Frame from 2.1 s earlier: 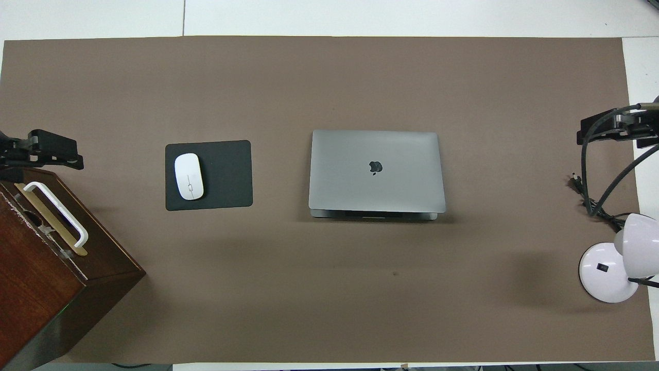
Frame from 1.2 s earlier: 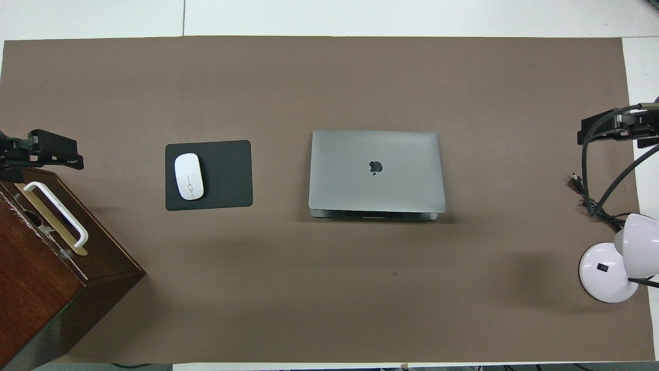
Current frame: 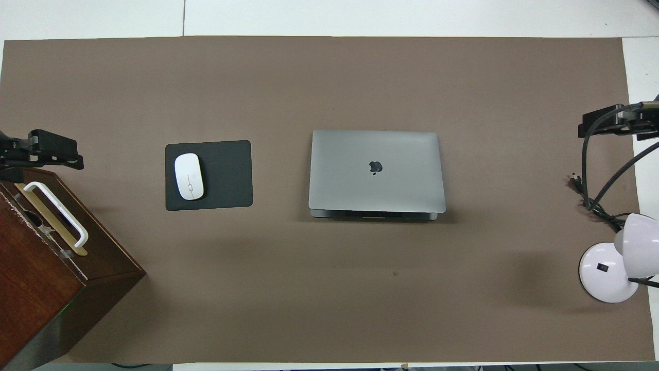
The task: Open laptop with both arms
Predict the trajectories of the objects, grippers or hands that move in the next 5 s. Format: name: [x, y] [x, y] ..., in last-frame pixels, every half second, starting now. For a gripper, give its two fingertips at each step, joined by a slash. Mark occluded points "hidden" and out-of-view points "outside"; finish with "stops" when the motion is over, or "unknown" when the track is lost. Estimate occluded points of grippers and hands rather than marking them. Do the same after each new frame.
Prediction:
robot's left gripper: [76, 162]/[20, 175] [76, 162]/[20, 175] [78, 162]/[21, 175] [93, 165]/[60, 172] [116, 172]/[115, 172] [127, 177]/[127, 178] [156, 181]/[155, 182] [188, 187]/[187, 188] [211, 186]/[211, 186] [231, 179]/[231, 180] [256, 169]/[256, 170]
robot's right gripper: [639, 133]/[584, 130] [583, 154]/[540, 146] [526, 172]/[493, 154] [470, 197]/[445, 171] [424, 230]/[403, 198] [411, 243]/[392, 210] [410, 243]/[390, 212] [407, 243]/[388, 211] [399, 238]/[380, 208] [396, 236]/[377, 207] [395, 228]/[375, 199]

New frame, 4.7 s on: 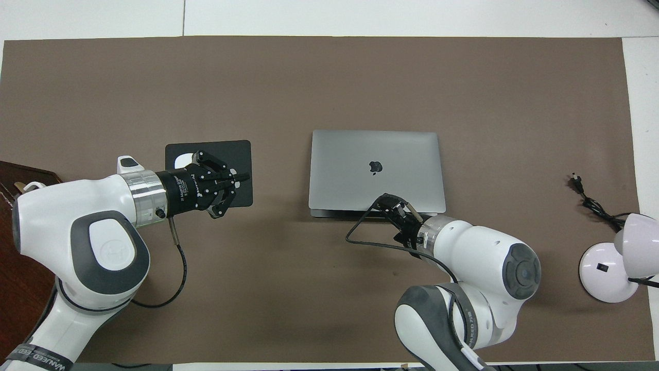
robot's left gripper: [245, 173]/[245, 174] [254, 173]/[254, 173] [260, 179]/[261, 179] [275, 188]/[276, 188] [300, 197]/[300, 197] [313, 198]/[313, 198] [316, 198]/[316, 198] [320, 198]/[320, 198] stops
robot's right gripper: [396, 234]/[377, 205] [394, 224]/[374, 195] [395, 221]/[376, 192] [396, 221]/[376, 192] [396, 221]/[376, 192] [396, 221]/[377, 192] [399, 219]/[379, 190] [399, 219]/[379, 190] [398, 218]/[379, 188] [397, 212]/[378, 182] [397, 206]/[379, 176]

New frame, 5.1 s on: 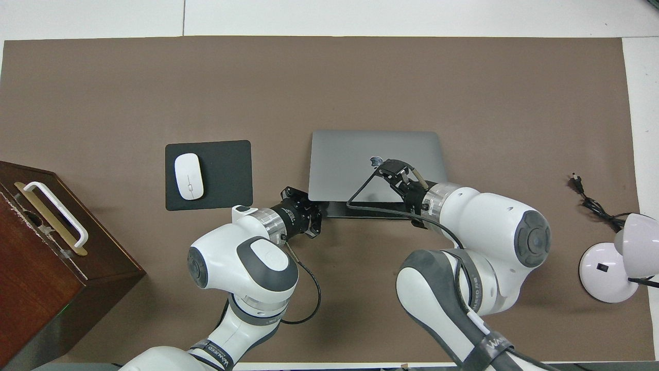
silver laptop: [376, 174] [376, 174] [376, 174] [375, 173] [376, 161] [377, 152] [378, 146] stops
robot's left gripper: [321, 198]/[322, 198] [321, 198]/[321, 198] [321, 198]/[321, 198] [321, 198]/[321, 198] [321, 198]/[321, 198] [321, 198]/[321, 198] [321, 198]/[321, 198] [321, 198]/[321, 198] [321, 198]/[321, 198] [318, 195]/[318, 195] [309, 177]/[309, 177]
robot's right gripper: [397, 202]/[378, 171] [396, 174]/[379, 141] [399, 152]/[383, 119] [403, 132]/[386, 97] [400, 117]/[385, 82] [399, 103]/[385, 67] [399, 92]/[385, 55] [396, 91]/[383, 53] [386, 97]/[370, 59] [388, 119]/[370, 77] [448, 124]/[423, 84]

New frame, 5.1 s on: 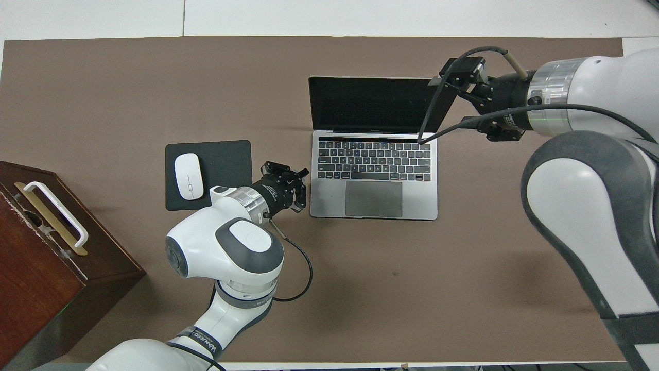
robot's left gripper: [305, 170]/[305, 170] [267, 136]/[268, 136] [227, 106]/[227, 106] [205, 124]/[205, 125] [167, 137]/[167, 137] [142, 156]/[142, 156] [117, 177]/[108, 179] [119, 172]/[81, 183] [99, 165]/[48, 180] stops
robot's right gripper: [460, 120]/[433, 84] [538, 121]/[496, 107] [592, 136]/[540, 137] [637, 161]/[579, 165] [654, 171]/[595, 173] [658, 180]/[598, 182] outside/[599, 183] [654, 178]/[595, 179] [648, 172]/[590, 174] [644, 167]/[586, 169] [644, 166]/[586, 167]

